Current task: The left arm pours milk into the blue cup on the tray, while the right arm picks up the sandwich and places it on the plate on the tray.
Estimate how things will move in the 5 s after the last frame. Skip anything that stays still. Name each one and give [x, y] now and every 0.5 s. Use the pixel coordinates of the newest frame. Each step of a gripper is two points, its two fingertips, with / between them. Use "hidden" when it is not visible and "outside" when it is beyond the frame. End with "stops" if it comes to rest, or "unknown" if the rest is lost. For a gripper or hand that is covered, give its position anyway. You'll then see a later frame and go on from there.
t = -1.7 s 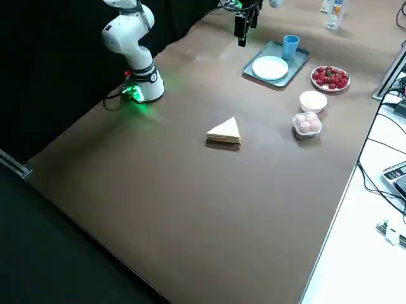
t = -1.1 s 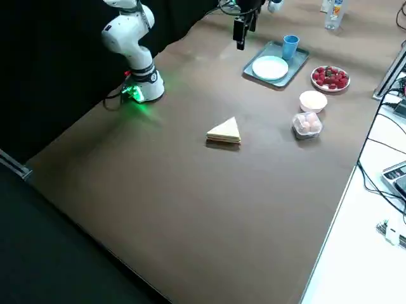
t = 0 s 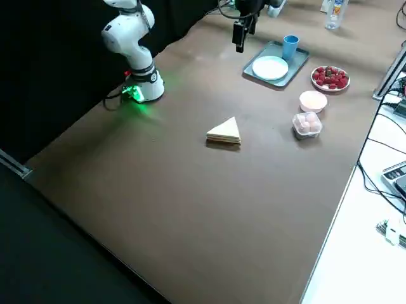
triangular sandwich: [225, 131] [225, 131] [225, 131] [225, 131] [225, 131] [228, 128] [236, 114] [254, 87] [266, 64] [270, 58] [271, 61]
robot's right gripper: [240, 52]/[250, 35] [238, 88]/[249, 72] [228, 123]/[238, 108] [226, 137]/[234, 121] [226, 139]/[233, 124] [228, 136]/[231, 129] [238, 123]/[240, 119] [257, 91]/[258, 87] [271, 64]/[272, 61] [276, 59]/[278, 56] [274, 62]/[275, 60]

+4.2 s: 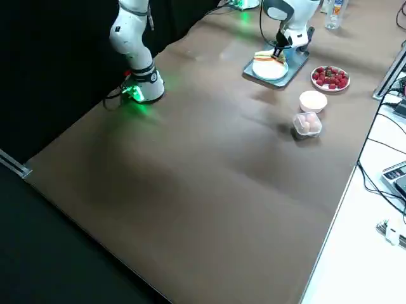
triangular sandwich: [270, 56] [271, 59] [271, 63] stops
robot's right gripper: [274, 58]/[275, 55] [276, 63]/[277, 60] [273, 63]/[275, 60] [277, 70]/[286, 58] [278, 81]/[287, 67] [258, 82]/[267, 64] [252, 74]/[259, 56] [240, 59]/[249, 40] [238, 58]/[247, 39] [233, 32]/[243, 15] [229, 22]/[240, 6]

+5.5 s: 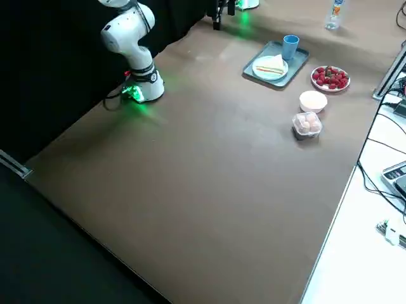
milk carton: hidden hidden hidden hidden [318, 14] [316, 16] [314, 18] [313, 14] [312, 7] [311, 1] hidden
robot's left gripper: outside outside outside [316, 6]/[326, 8] [314, 13]/[325, 15] [311, 19]/[320, 22] [310, 19]/[318, 23] [309, 20]/[317, 23] [309, 18]/[319, 21] outside outside

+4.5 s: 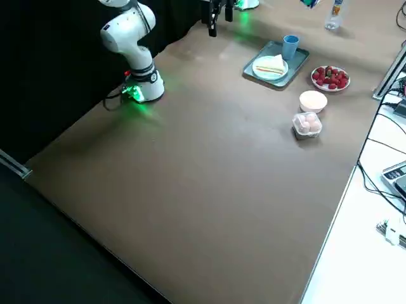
milk carton: [311, 1] hidden hidden hidden hidden hidden hidden hidden [324, 3] stops

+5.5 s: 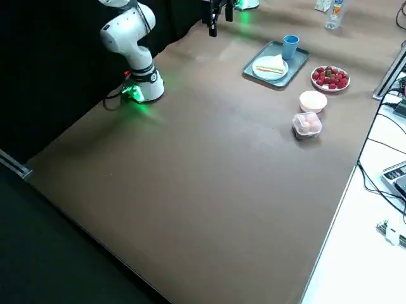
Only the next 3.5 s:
robot's right gripper: [214, 36]/[229, 22] [214, 36]/[229, 22] [217, 34]/[231, 20] [215, 33]/[230, 18] [217, 25]/[232, 10] [216, 28]/[232, 14] [217, 32]/[233, 17] [218, 34]/[233, 20]

